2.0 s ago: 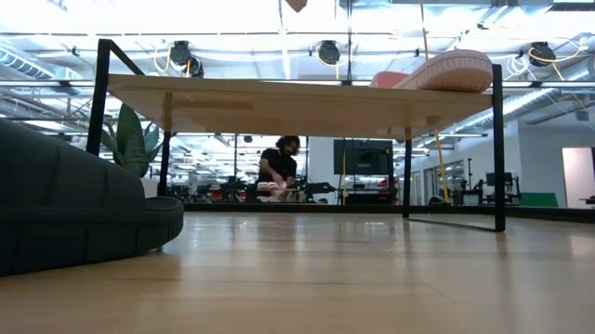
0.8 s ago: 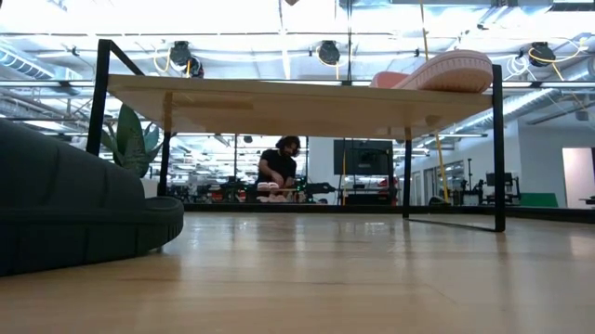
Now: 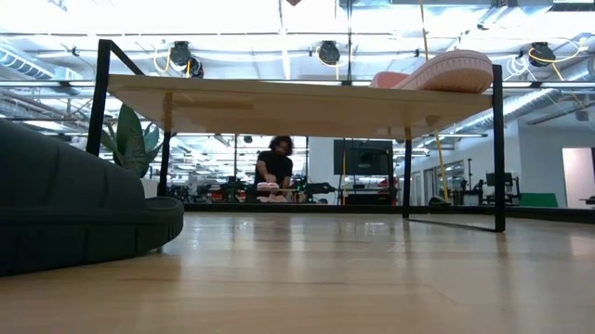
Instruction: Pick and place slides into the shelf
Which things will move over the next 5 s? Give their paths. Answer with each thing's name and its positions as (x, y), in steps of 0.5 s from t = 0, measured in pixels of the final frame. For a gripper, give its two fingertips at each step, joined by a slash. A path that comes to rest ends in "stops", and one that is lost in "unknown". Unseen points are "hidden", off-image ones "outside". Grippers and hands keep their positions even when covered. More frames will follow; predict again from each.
pink slide sandal: (294, 2) (289, 1) (288, 4) (287, 7) (285, 9) (281, 11) (278, 11) (274, 12) (271, 12) (265, 16) (248, 22)

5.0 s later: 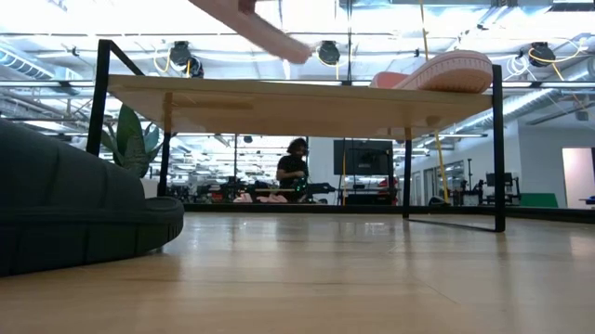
pink slide sandal: (248, 22) (242, 19) (268, 8) (285, 1) (279, 1) (272, 1) (268, 2) (268, 3) hidden hidden hidden

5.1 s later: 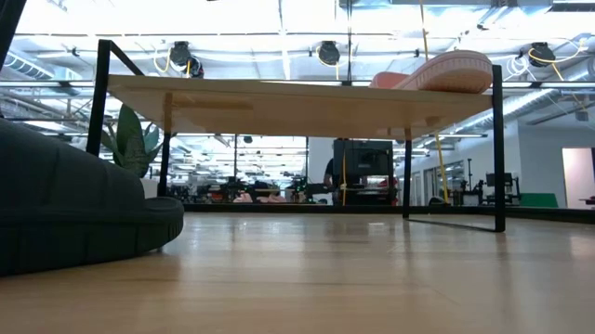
pink slide sandal: hidden hidden hidden hidden hidden hidden hidden hidden (319, 7) (307, 19) (311, 30)
robot's left gripper: outside outside outside outside outside outside outside outside outside (205, 11)/outside (206, 9)/outside
robot's right gripper: outside outside outside outside outside outside outside outside outside outside (343, 4)/(344, 15)

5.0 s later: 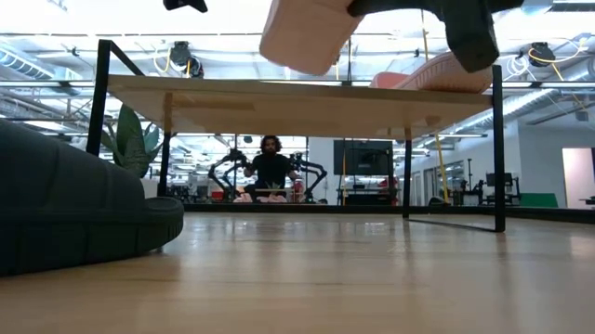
pink slide sandal: (311, 30) (318, 39) (335, 40) (346, 49) (354, 59) (356, 63) stops
robot's right gripper: (343, 4)/(344, 15) (344, 28)/(345, 38) (362, 30)/(363, 40) (371, 44)/(375, 52) (378, 60)/(382, 68) (380, 70)/(385, 78) (380, 70)/(388, 83) (377, 68)/(388, 83) (375, 65)/(385, 81) (376, 73)/(388, 89) (376, 73)/(388, 89)

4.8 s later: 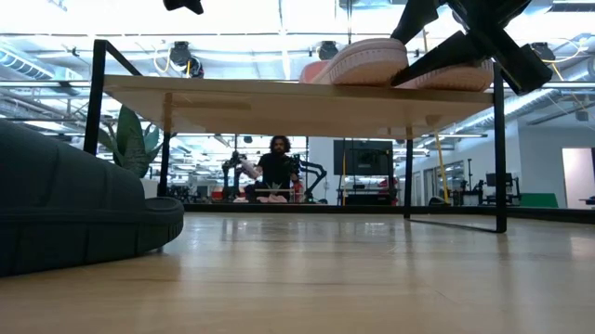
robot's left gripper: (202, 11)/outside (202, 10)/outside (202, 10)/outside (202, 10)/outside (201, 11)/outside (185, 11)/outside outside outside outside (64, 30)/(74, 6) (90, 63)/(99, 47)
robot's right gripper: (377, 73)/(389, 89) (374, 70)/(386, 86) (371, 66)/(384, 85) (366, 56)/(387, 85) (383, 23)/(402, 56) outside outside outside outside outside outside

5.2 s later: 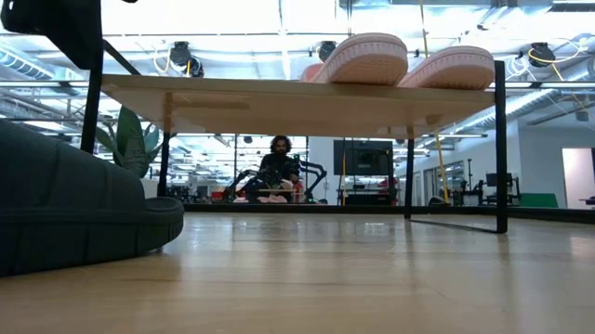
wooden shelf with black frame: (292, 111) (306, 117) stops
robot's left gripper: (90, 72)/(99, 58) (115, 85)/(123, 74) (117, 94)/(125, 86) (108, 83)/(116, 73) outside outside outside outside outside outside outside

